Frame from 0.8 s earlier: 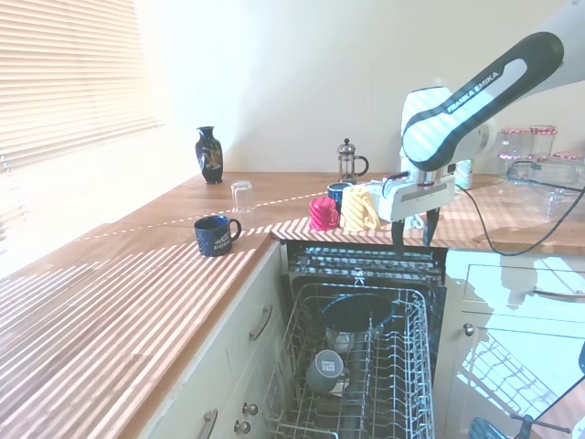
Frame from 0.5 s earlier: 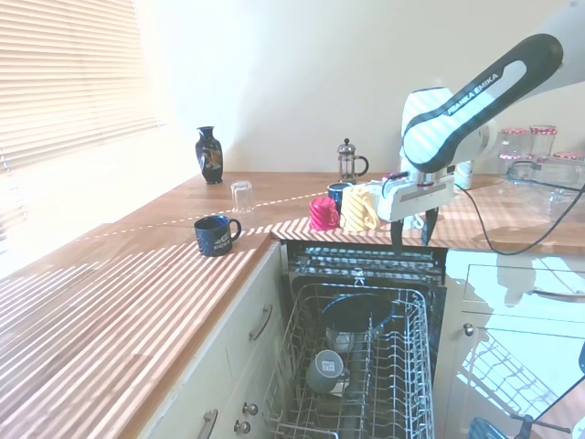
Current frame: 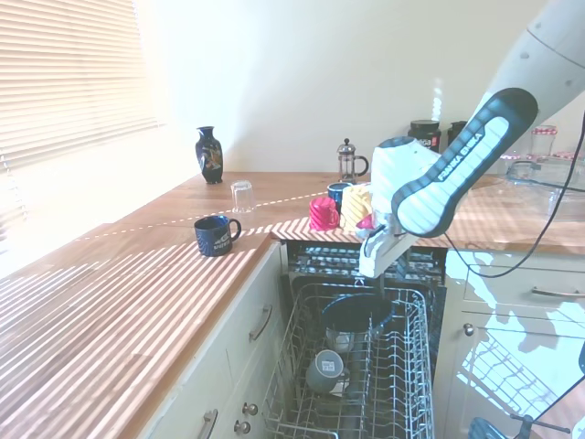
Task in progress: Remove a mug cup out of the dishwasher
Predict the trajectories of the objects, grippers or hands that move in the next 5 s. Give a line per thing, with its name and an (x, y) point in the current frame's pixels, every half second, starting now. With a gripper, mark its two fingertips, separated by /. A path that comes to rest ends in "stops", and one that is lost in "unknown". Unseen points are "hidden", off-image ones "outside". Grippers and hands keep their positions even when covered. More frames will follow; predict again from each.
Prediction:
gray-blue mug: (325, 371) (325, 371) (325, 371) (325, 371) (325, 371) (325, 371) (325, 371) (325, 371) (323, 371) (330, 360) (329, 334)
gripper: (400, 280)/(381, 298) (370, 320)/(361, 347) (352, 339)/(347, 366) (349, 348)/(347, 373) (347, 363)/(346, 388) (346, 366)/(344, 392) (344, 371)/(342, 388) (346, 380)/(345, 387) (342, 382)/(341, 383) (353, 369)/(353, 370) (357, 336)/(357, 338)

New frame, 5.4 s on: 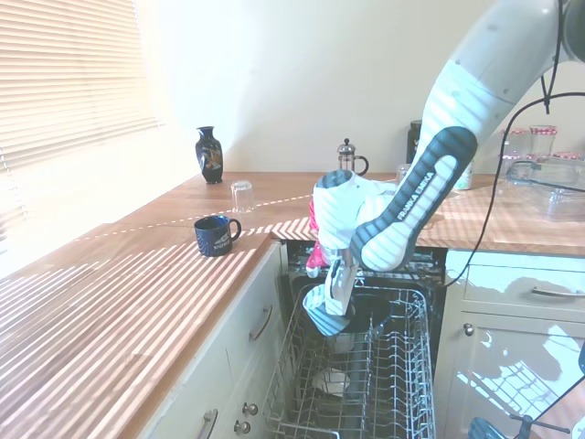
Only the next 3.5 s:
gray-blue mug: (326, 311) (340, 255) (371, 235) (407, 224) (398, 218) (391, 213) (389, 215) (388, 218)
gripper: (349, 310)/(348, 312) (356, 259)/(355, 260) (390, 234)/(389, 235) (424, 234)/(423, 234) (412, 227)/(411, 227) (406, 222)/(405, 222) (403, 231)/(402, 231) (401, 231)/(400, 232)

